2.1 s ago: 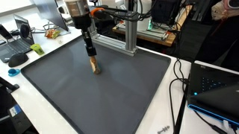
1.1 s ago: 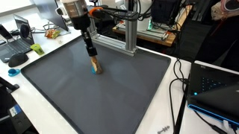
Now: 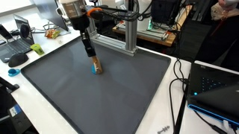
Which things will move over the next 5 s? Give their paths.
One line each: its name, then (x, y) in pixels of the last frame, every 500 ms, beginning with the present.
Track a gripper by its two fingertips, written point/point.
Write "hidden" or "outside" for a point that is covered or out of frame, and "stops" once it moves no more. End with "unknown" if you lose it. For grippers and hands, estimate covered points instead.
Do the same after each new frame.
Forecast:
wooden roller with black grip: (95, 63) (93, 63) (90, 64) (89, 65) (88, 65) (89, 64) (95, 63) (99, 61) (104, 60) (101, 61) (96, 62)
gripper: (90, 48)/(91, 53) (88, 49)/(88, 53) (87, 49)/(87, 54) (85, 51)/(85, 55) (86, 50)/(87, 54) (86, 50)/(87, 53) (88, 49)/(90, 53) (97, 48)/(99, 52) (98, 47)/(100, 51) (96, 47)/(97, 51) (93, 47)/(93, 51)

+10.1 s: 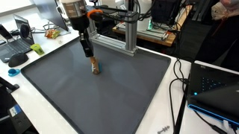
wooden roller with black grip: (93, 63) (91, 64) (91, 64) (89, 65) (88, 66) (88, 66) (89, 65) (89, 65) (91, 63) (93, 63) (93, 63)

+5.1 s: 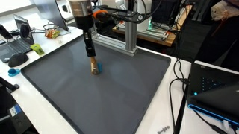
wooden roller with black grip: (93, 63) (93, 63) (92, 64) (92, 64) (91, 64) (89, 65) (87, 65) (85, 64) (83, 56) (91, 43) (104, 35)
gripper: (91, 48)/(91, 52) (90, 48)/(91, 53) (90, 49)/(90, 53) (89, 49)/(89, 53) (88, 49)/(89, 53) (87, 50)/(87, 54) (86, 50)/(86, 55) (82, 49)/(82, 54) (81, 43)/(81, 47) (88, 25)/(90, 29) (101, 17)/(106, 20)

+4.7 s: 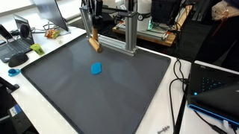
wooden roller with black grip: (95, 39) (107, 33) (111, 29) (115, 27) (117, 26) stops
gripper: (92, 21)/(96, 24) (104, 16)/(110, 19) (108, 12)/(114, 15) (111, 10)/(117, 12) (113, 10)/(119, 11) (114, 9)/(120, 10) (113, 7)/(124, 9) (113, 6)/(125, 8) (111, 3)/(124, 5) outside outside

